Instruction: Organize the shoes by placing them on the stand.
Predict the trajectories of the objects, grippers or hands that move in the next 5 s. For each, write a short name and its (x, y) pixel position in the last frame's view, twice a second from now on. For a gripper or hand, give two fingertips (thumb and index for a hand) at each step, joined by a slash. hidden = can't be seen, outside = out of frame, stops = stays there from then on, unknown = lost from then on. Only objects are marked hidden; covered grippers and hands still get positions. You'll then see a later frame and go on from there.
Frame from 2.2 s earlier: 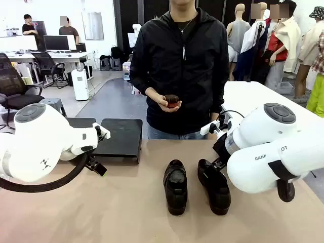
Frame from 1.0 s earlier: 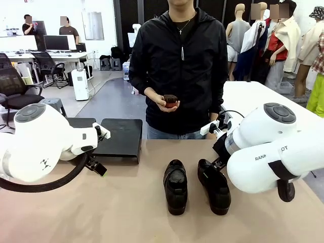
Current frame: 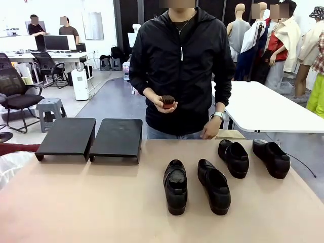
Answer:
black leather shoe: (176, 187) (176, 187) (176, 187) (174, 158) (172, 128) (171, 116) (171, 116) (172, 113) (173, 112) (174, 111) (176, 110)
red-brown shoe brush: (168, 102) (164, 105) (154, 106) (152, 103) (151, 101) (151, 99) (158, 95) (168, 94) (172, 93) (174, 92) (175, 91)
hand on the left: (163, 105)/(177, 103) (157, 108)/(172, 107) (147, 109)/(161, 105) (146, 106)/(160, 103) (145, 103)/(159, 101) (145, 100)/(159, 100) (153, 93)/(164, 99) (165, 94)/(174, 93) (168, 94)/(177, 91) (169, 93)/(178, 90) (171, 92)/(179, 90)
hand on the right: (201, 136)/(204, 139) (191, 135)/(190, 148) (178, 178)/(189, 196) (177, 146)/(185, 166) (176, 115)/(182, 135) (176, 102)/(181, 123) (176, 101)/(180, 122) (177, 100)/(181, 121) (179, 99)/(183, 121) (181, 99)/(184, 120) (183, 98)/(186, 119)
robot's right gripper: outside outside outside outside/(313, 141) (284, 135)/(258, 133) (276, 138)/(251, 136) (256, 146)/(235, 142) (258, 152)/(238, 147) (255, 156)/(237, 152) (250, 157)/(241, 156) (245, 157)/(244, 157)

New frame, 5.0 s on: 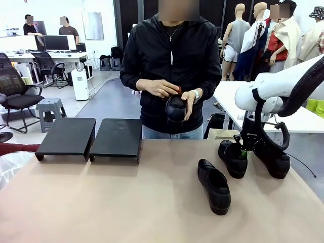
black leather shoe: (233, 158) (251, 157) (272, 154) (294, 152) (286, 153) (297, 156) (311, 155) (263, 159) (181, 182) (129, 197) (126, 204)
black leather shoe: (176, 110) (175, 113) (174, 116) (174, 119) (173, 147) (174, 174) (175, 188) stops
red-brown shoe brush: (175, 91) (170, 92) (164, 93) (157, 94) (159, 97) (159, 99) (158, 98) (159, 95) (158, 94) (159, 93) (163, 95)
hand on the left: (171, 92)/(179, 90) (165, 93)/(175, 91) (159, 95)/(171, 93) (152, 97)/(166, 95) (153, 101)/(167, 99) (153, 103)/(167, 100) (153, 102)/(166, 99) (154, 98)/(168, 97) (154, 96)/(167, 96) (154, 96)/(167, 95) (159, 99)/(171, 97)
hand on the right: (183, 98)/(186, 119) (182, 100)/(186, 121) (181, 103)/(185, 124) (181, 105)/(184, 126) (181, 138)/(186, 155) (183, 167)/(188, 184) (183, 162)/(185, 176) (179, 132)/(178, 140) outside outside outside
robot's right gripper: (245, 157)/(244, 157) (254, 144)/(253, 144) (308, 143)/(307, 142) (313, 150)/(312, 149) (295, 147)/(294, 147) outside outside (280, 146)/(279, 145) (172, 185)/(171, 185) (137, 203)/(136, 203) (135, 202)/(134, 201)

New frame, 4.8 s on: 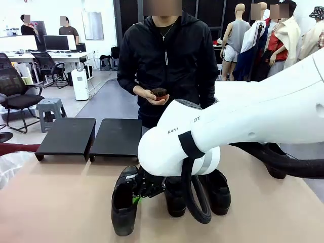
black leather shoe: (125, 200) (128, 210) (131, 211) stops
black leather shoe: (215, 186) (215, 186) (215, 186) (215, 186) (218, 170) hidden (182, 108) (181, 109) (184, 109) (187, 110) (189, 109)
red-brown shoe brush: (160, 94) (169, 96) (167, 97) (164, 97) hidden hidden (157, 96) (156, 95) (165, 90) (180, 85) (185, 88)
hand on the left: (155, 98)/(169, 95) (165, 100)/(176, 100) (163, 100)/(173, 100) (158, 101)/(170, 101) (154, 100)/(167, 100) (151, 97)/(165, 98) (152, 98)/(165, 97) (150, 98)/(164, 97) (160, 91)/(171, 91) (175, 84)/(182, 81) (181, 86)/(189, 83)
hand on the right: outside outside (226, 162)/(226, 175) (225, 176)/(230, 193) (227, 167)/(236, 188) (201, 116)/(209, 133) (190, 101)/(193, 120) (188, 102)/(189, 122) (191, 102)/(192, 122) (194, 102)/(195, 123) (196, 102)/(197, 123)
robot's right gripper: (136, 203)/(135, 203) (136, 205)/(132, 204) (143, 204)/(125, 201) (148, 195)/(120, 191) (152, 196)/(122, 195) (141, 214)/(110, 222) (181, 168)/(152, 167) outside/(297, 145) outside stops

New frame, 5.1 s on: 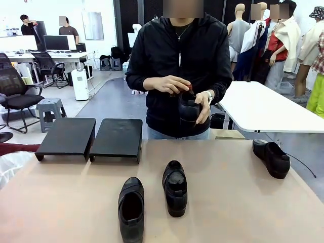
black leather shoe: (132, 211) (132, 211) (132, 211) (132, 211) (132, 211) (132, 211) (132, 211) (132, 211) (131, 210) (123, 205) (107, 202)
hand on the right: (196, 102)/(197, 123) (197, 102)/(198, 122) (196, 101)/(197, 121) (196, 100)/(197, 120) (196, 99)/(196, 119) (196, 98)/(196, 119) (198, 98)/(198, 119) (200, 99)/(200, 119) (199, 98)/(199, 119) (200, 98)/(200, 119) (201, 97)/(202, 118)
robot's left gripper: outside (33, 138)/(20, 143) (145, 195)/(111, 191) (156, 200)/(122, 196) (162, 201)/(130, 205) (159, 210)/(131, 217) (161, 203)/(136, 211) (154, 207)/(138, 212) (144, 208)/(142, 208) (140, 198)/(139, 198) (113, 204)/(111, 203)

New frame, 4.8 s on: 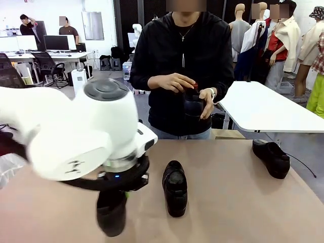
black leather shoe: (112, 200) (99, 205) (94, 184) (100, 140) (104, 135) (107, 139) (109, 140) (107, 129) (105, 127) (106, 131) (108, 133)
robot's left gripper: (129, 193)/(128, 193) (111, 204)/(110, 203) (106, 181)/(104, 181) (112, 130)/(111, 130) (112, 133)/(111, 133) (116, 136)/(115, 136) (117, 137)/(116, 137) (113, 127)/(112, 127) (114, 120)/(113, 120) (110, 130)/(109, 130) (115, 129)/(108, 127)

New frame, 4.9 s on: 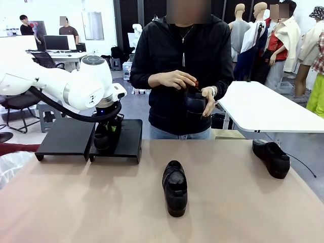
robot's left gripper: (114, 129)/(109, 129) (119, 126)/(105, 124) (122, 124)/(103, 122) (122, 127)/(104, 125) (119, 123)/(100, 123) (81, 138)/(61, 140) (56, 150)/(42, 163) (60, 151)/(45, 163) stops
robot's right gripper: outside outside outside outside outside outside outside outside outside outside/(315, 135) (299, 139)/(271, 135)

